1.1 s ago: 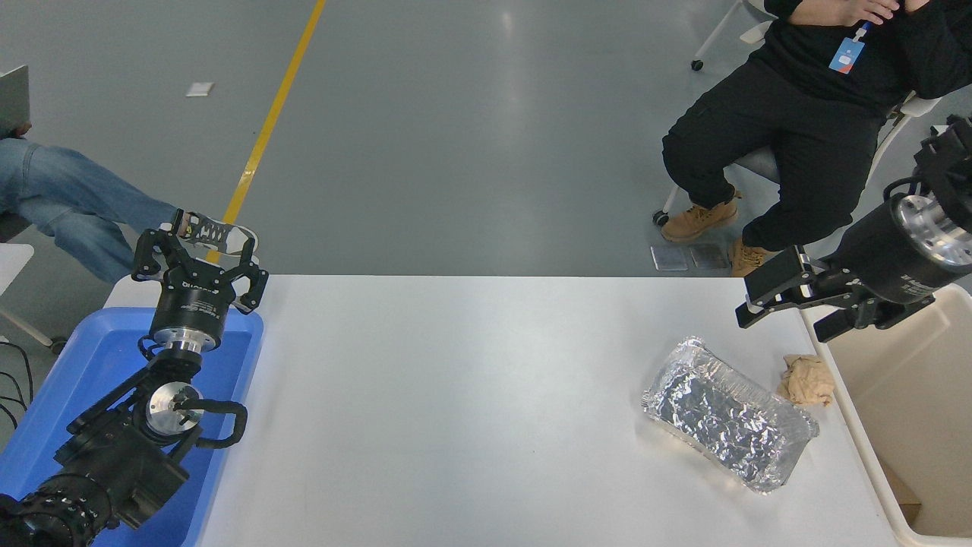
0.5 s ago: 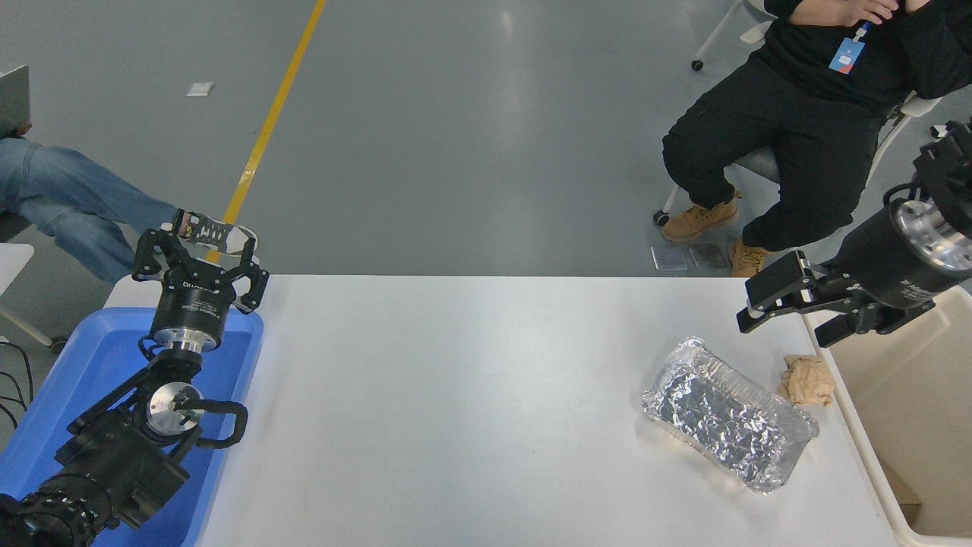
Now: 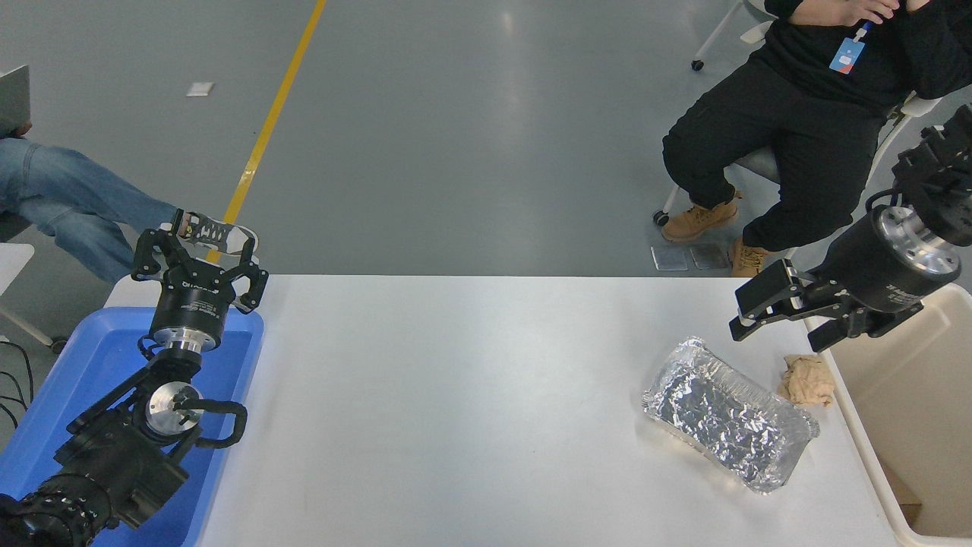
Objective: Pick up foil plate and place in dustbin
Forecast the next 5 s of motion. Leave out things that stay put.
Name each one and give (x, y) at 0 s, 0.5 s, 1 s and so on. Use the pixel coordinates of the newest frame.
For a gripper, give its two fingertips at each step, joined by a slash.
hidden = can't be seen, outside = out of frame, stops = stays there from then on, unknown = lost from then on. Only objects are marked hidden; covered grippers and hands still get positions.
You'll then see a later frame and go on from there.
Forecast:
silver foil plate: (727, 415) (727, 415) (727, 415) (727, 415) (727, 415) (727, 415) (727, 415) (727, 415) (720, 407) (719, 357) (727, 270)
robot's right gripper: (738, 331)/(812, 342) (746, 323)/(820, 335) (758, 279)/(828, 309) (789, 315)/(857, 348) (810, 383)/(874, 417) (788, 420)/(843, 454) (776, 441)/(813, 467) (778, 460)/(785, 466) (777, 461)/(777, 461) (786, 400)/(786, 400) (793, 303)/(793, 303)

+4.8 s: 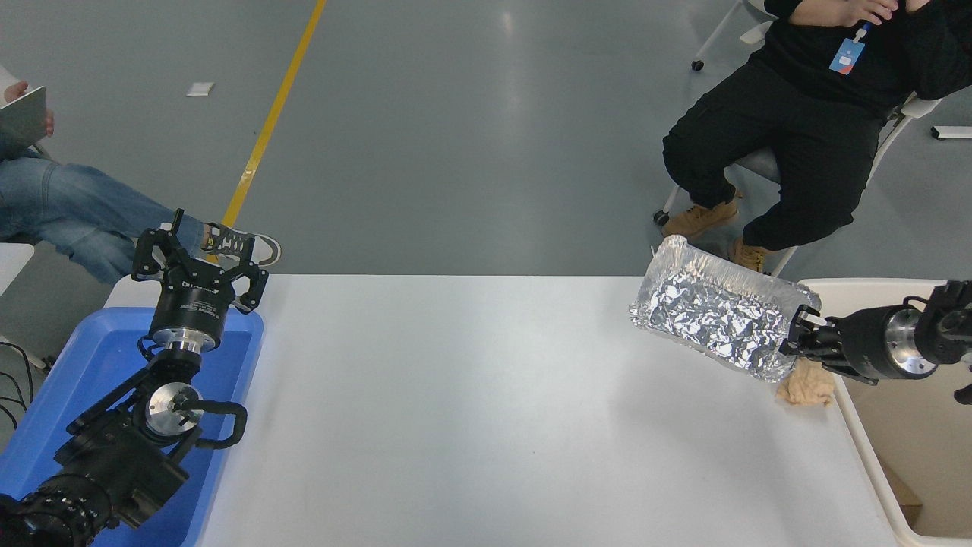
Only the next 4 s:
silver foil plate: (723, 308) (732, 215) (780, 174) (870, 219) (936, 266) hidden hidden hidden hidden
robot's right gripper: (788, 347)/(788, 347) (803, 256)/(803, 256) (855, 223)/(855, 223) (960, 260)/(960, 260) outside outside outside (859, 194)/(911, 233) (723, 206)/(787, 227)

